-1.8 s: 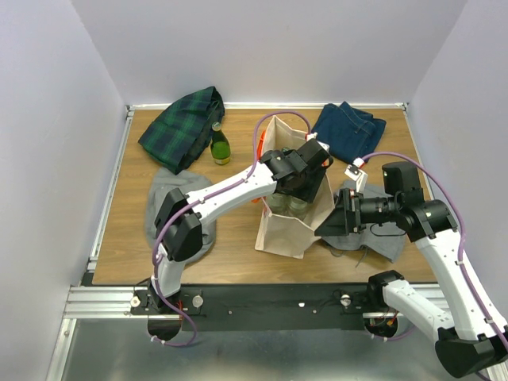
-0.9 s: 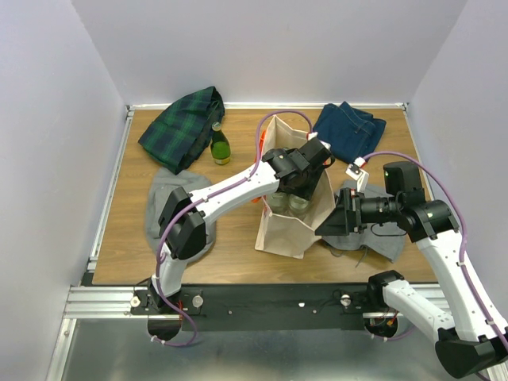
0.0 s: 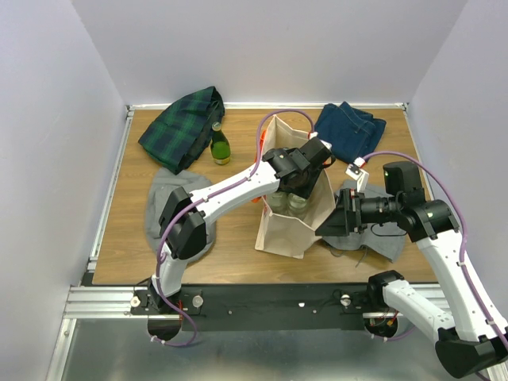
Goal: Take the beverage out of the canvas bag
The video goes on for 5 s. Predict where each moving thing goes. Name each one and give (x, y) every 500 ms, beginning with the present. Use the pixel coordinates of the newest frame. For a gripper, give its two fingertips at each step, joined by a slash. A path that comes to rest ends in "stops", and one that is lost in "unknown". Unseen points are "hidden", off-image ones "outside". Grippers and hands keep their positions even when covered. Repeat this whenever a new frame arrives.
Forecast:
clear glass bottle: (298, 202) (299, 201) (301, 199) (302, 197) (301, 196) (300, 192) (299, 185) (298, 178) (284, 165) (270, 152) (253, 146)
robot's left gripper: (298, 191)/(306, 194) (300, 189)/(307, 193) (301, 188)/(308, 192) (303, 182)/(311, 186) (301, 184)/(308, 188) (303, 175)/(311, 179) (303, 168)/(311, 172) (294, 156)/(303, 161) (280, 143)/(289, 148) (267, 132)/(276, 137) (250, 122)/(260, 126)
robot's right gripper: (316, 232)/(326, 229) (317, 229)/(328, 227) (318, 226)/(331, 223) (320, 220)/(335, 218) (324, 213)/(341, 213) (326, 210)/(344, 210) stops

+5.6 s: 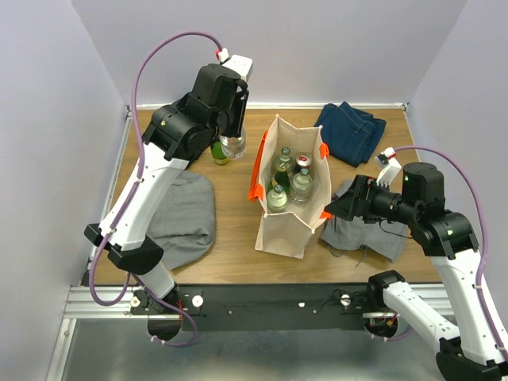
clear glass bottle: (233, 139) (242, 133) (246, 129) (246, 134) (247, 139) (247, 143) stops
robot's left gripper: (229, 117)/(238, 120) (238, 111)/(247, 114) (243, 107)/(252, 109) (244, 115)/(251, 117) (245, 126)/(252, 127) (243, 125)/(251, 126) (242, 125)/(249, 126) (240, 127)/(247, 128) stops

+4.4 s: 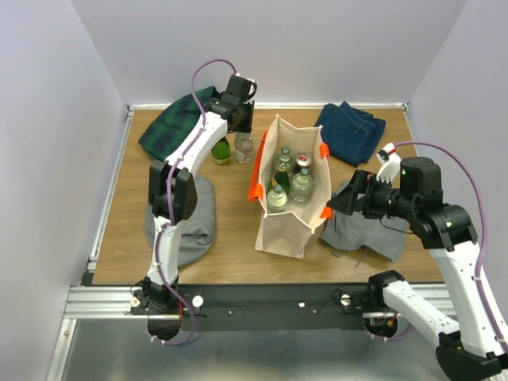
robot's left gripper: (239, 128)/(246, 129) (239, 128)/(246, 129) (238, 126)/(248, 127) (235, 123)/(248, 124) (225, 106)/(241, 107) (239, 107)/(248, 109) (267, 132)/(279, 137) (269, 167)/(280, 172) (274, 170)/(287, 176) (266, 185)/(279, 191) (276, 179)/(291, 185)
robot's right gripper: (329, 203)/(349, 206) (329, 203)/(349, 206) (329, 205)/(350, 207) (330, 206)/(350, 208) (326, 206)/(346, 209) (327, 195)/(348, 200) (329, 188)/(350, 197) (328, 187)/(349, 195) (323, 182)/(345, 190) (324, 178)/(345, 188) (324, 177)/(345, 187)

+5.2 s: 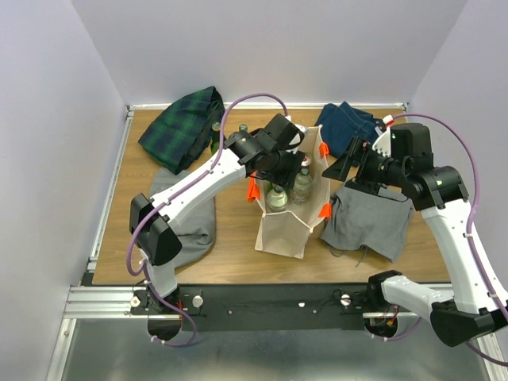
robot's left gripper: (278, 180)/(293, 187) (274, 182)/(289, 189) (274, 185)/(289, 192) (272, 186)/(286, 193) (276, 188)/(283, 192) (276, 188)/(283, 192) (278, 188)/(285, 191) stops
robot's right gripper: (324, 174)/(346, 184) (325, 174)/(346, 184) (326, 174)/(348, 184) (327, 175)/(350, 185) (328, 176)/(351, 185) (328, 176)/(351, 185) (331, 171)/(354, 179) (338, 187)/(362, 190) (337, 188)/(361, 191) stops

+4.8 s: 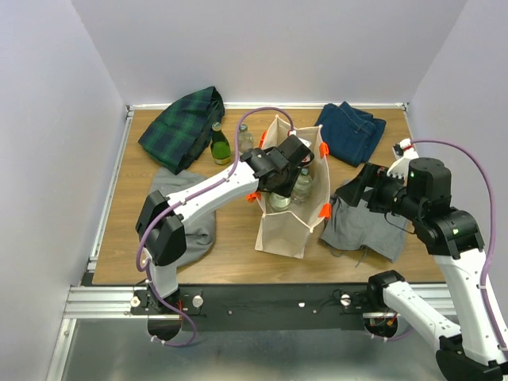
clear glass bottle: (279, 199) (279, 199) (281, 198) (283, 194) (283, 192) (282, 190) (283, 186) (283, 181) (281, 180) (275, 171) (266, 164)
robot's left gripper: (280, 189)/(287, 193) (280, 190)/(287, 193) (282, 185)/(289, 188) (283, 182)/(290, 186) (284, 177)/(291, 181) (283, 175)/(290, 179) (283, 170)/(291, 174) (282, 164)/(290, 168) (279, 162)/(287, 166) (271, 153)/(280, 158) (261, 146)/(270, 150)

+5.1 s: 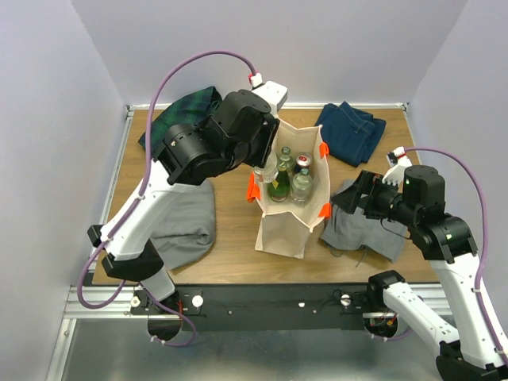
clear glass bottle: (265, 163) (250, 154) (228, 153) (228, 160) (232, 161) (236, 162) (239, 163) (239, 165) (239, 168) (234, 167) (226, 164)
robot's left gripper: (260, 145)/(269, 149) (243, 134)/(252, 138) (223, 134)/(232, 136) (225, 142)/(233, 144) (228, 143)/(236, 146) (233, 146)/(241, 148) (235, 147)/(243, 149) (236, 151)/(243, 153) (238, 151)/(246, 153) (231, 149)/(239, 151) (224, 149)/(231, 150)

